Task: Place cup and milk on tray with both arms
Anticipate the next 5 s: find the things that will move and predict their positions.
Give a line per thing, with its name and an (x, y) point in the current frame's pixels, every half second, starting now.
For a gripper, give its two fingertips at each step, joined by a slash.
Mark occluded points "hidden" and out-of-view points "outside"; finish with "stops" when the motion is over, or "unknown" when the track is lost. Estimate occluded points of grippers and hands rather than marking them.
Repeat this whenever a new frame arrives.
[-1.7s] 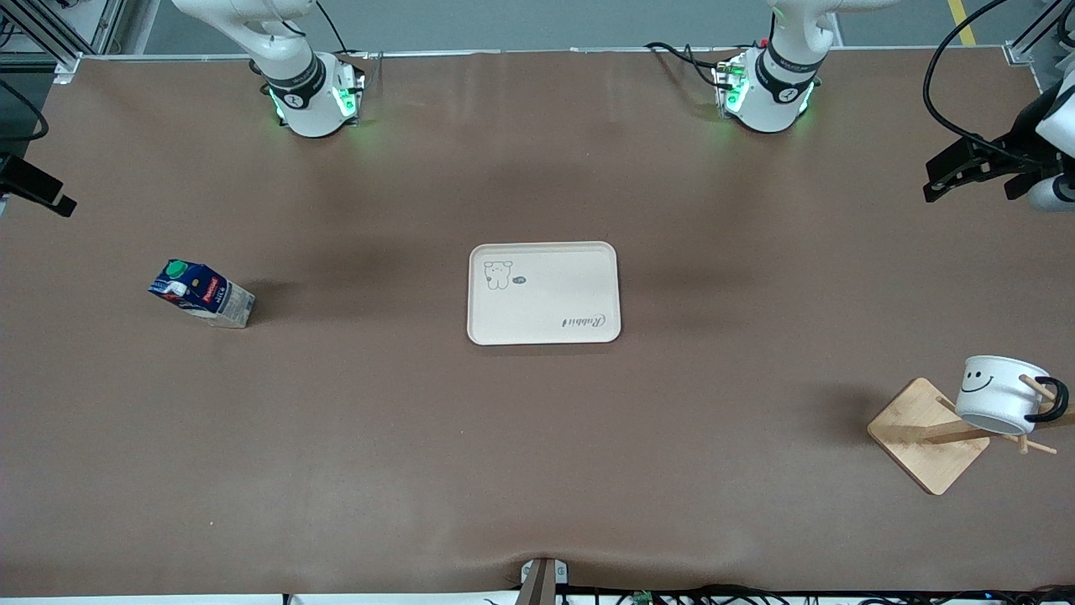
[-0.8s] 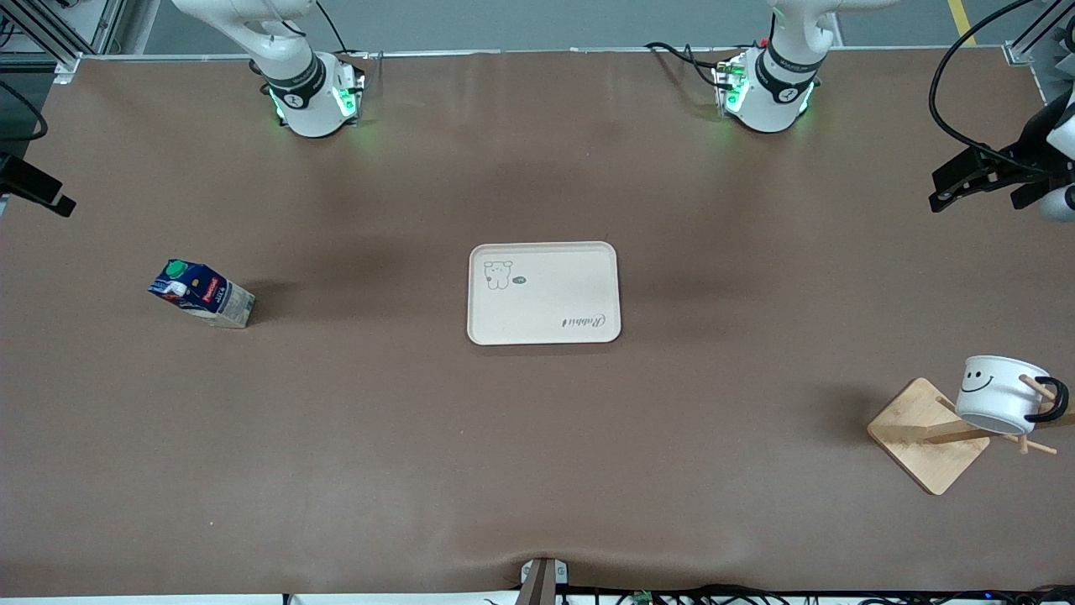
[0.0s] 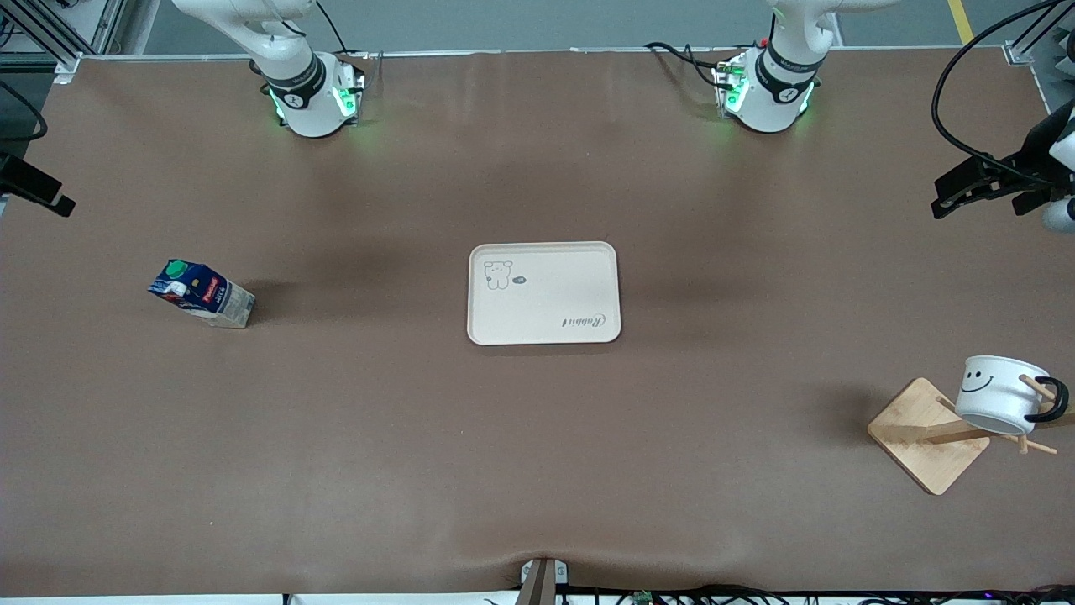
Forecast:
robot's left gripper: (940, 209)/(1016, 204) (958, 218)/(1034, 210) (1010, 238)/outside (1048, 253)/outside outside outside outside outside (1073, 328)/outside (1025, 347)/(1061, 322) (995, 369)/(1030, 346)
robot's right gripper: (4, 195)/(69, 210) (4, 195)/(70, 210) (5, 196)/(70, 211) (11, 201)/(76, 217) (11, 201)/(76, 217) (12, 202)/(76, 217) (13, 203)/(77, 219) (15, 205)/(79, 220) (15, 205)/(79, 221) (37, 221)/(98, 236) (34, 234)/(96, 249)

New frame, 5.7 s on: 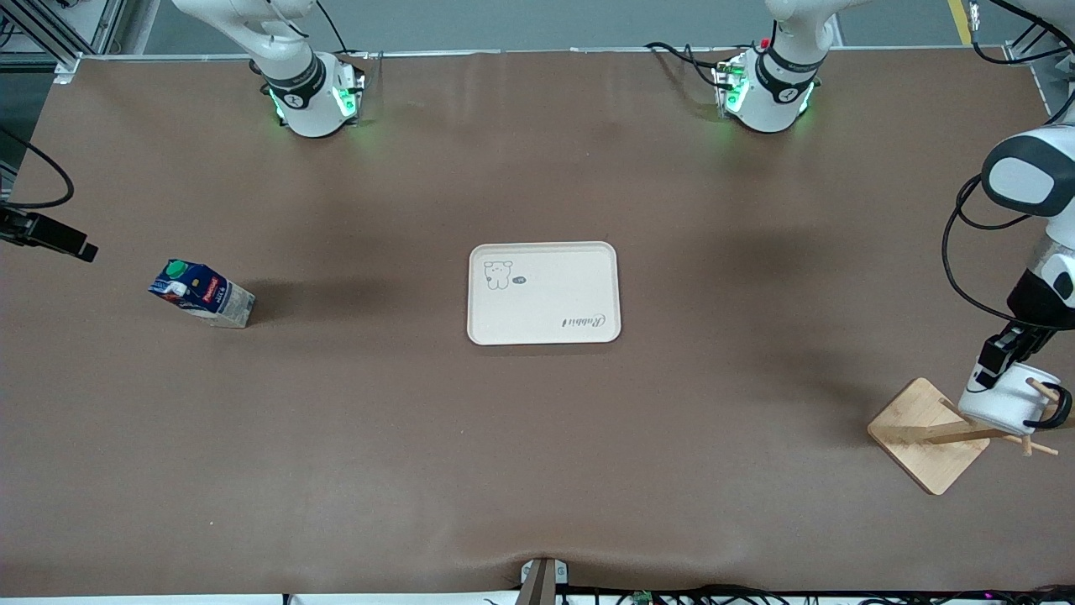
white smiley mug: (1008, 397) (1006, 387) (985, 375) (921, 356) (813, 334) (687, 316) (621, 299) hidden hidden hidden hidden
blue milk carton: (203, 294) (203, 294) (203, 294) (203, 294) (203, 294) (203, 294) (203, 294) (204, 295) (204, 295) (216, 288) (245, 267)
robot's left gripper: (991, 376)/(1005, 368) (988, 377)/(990, 375) (973, 373)/(975, 372) (895, 357)/(898, 356) (790, 336)/(793, 335) (668, 314)/(671, 313) (600, 294)/(602, 292) (585, 279)/(587, 278) (578, 276)/(580, 275) (577, 287)/(579, 285) (565, 309)/(585, 291)
robot's right gripper: (28, 239)/(91, 254) (36, 247)/(97, 261) (53, 258)/(112, 273) (65, 263)/(122, 278) (61, 260)/(115, 274) (89, 262)/(137, 277) (119, 273)/(163, 288) (136, 265)/(178, 280) (160, 270)/(199, 285) (175, 271)/(200, 280) (160, 252)/(185, 259)

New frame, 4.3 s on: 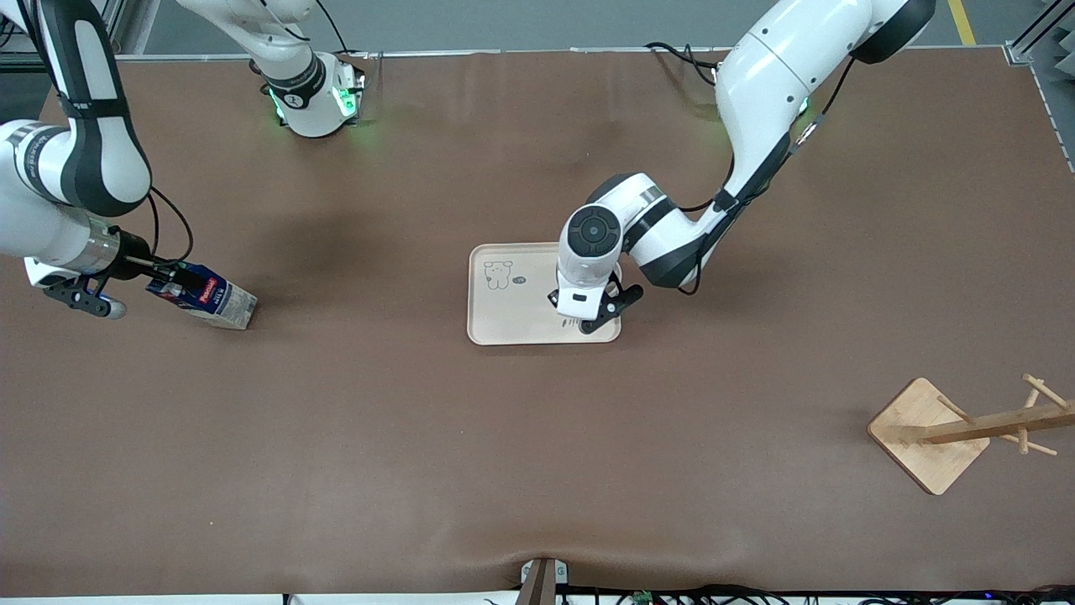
blue milk carton: (205, 296) (234, 274) (263, 253) (306, 242) (377, 251) (458, 271) (487, 274) (496, 273) stops
robot's left gripper: (579, 285)/(581, 283) (571, 296)/(582, 287) (585, 341)/(617, 307) (712, 357)/(754, 320) (854, 341)/(902, 300) (903, 312)/(956, 271) (922, 289)/(991, 258) (936, 246)/(1012, 222) (973, 209)/(1051, 186) (946, 197)/(1021, 179) (945, 194)/(1020, 176)
robot's right gripper: (171, 271)/(200, 282) (166, 252)/(190, 260) (183, 235)/(211, 240) (274, 216)/(305, 218) (348, 230)/(379, 232) (442, 248)/(469, 254) (466, 248)/(493, 254) (476, 248)/(503, 254) (479, 252)/(508, 259) (462, 241)/(510, 253) (419, 238)/(471, 256)

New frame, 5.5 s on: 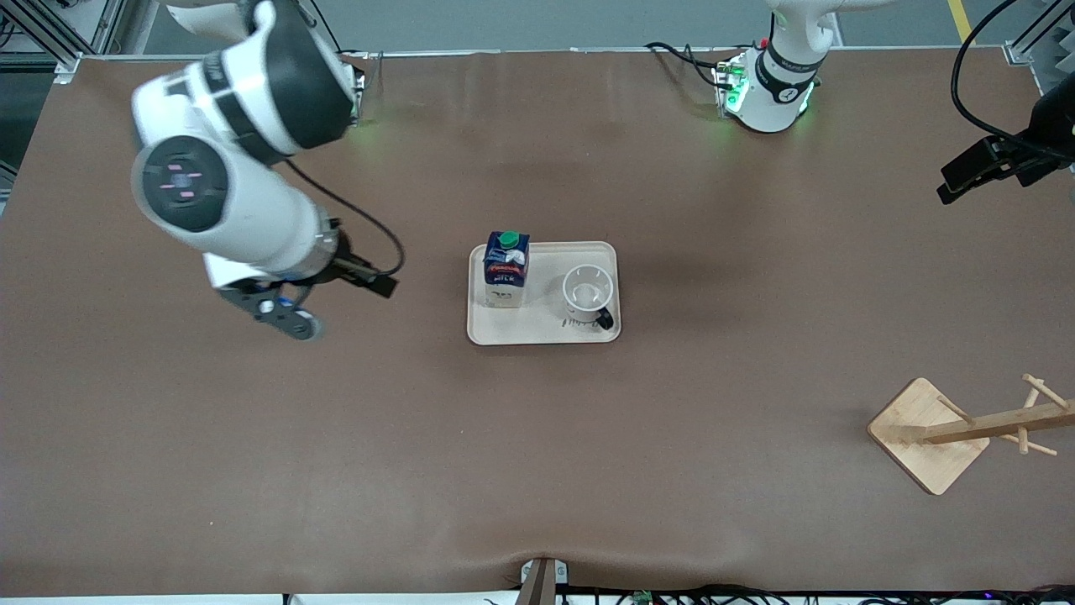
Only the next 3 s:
robot's left gripper: (947, 195)/(1021, 176) (953, 194)/(1028, 176) (973, 196)/(1049, 179) (979, 196)/(1055, 179) (948, 197)/(1023, 183) (945, 191)/(1019, 177) (968, 188)/(1043, 171)
robot's right gripper: (331, 257)/(384, 285) (189, 267)/(250, 285) (87, 276)/(159, 286) (15, 268)/(87, 269) (41, 253)/(110, 252) (34, 244)/(105, 243) (25, 234)/(97, 233)

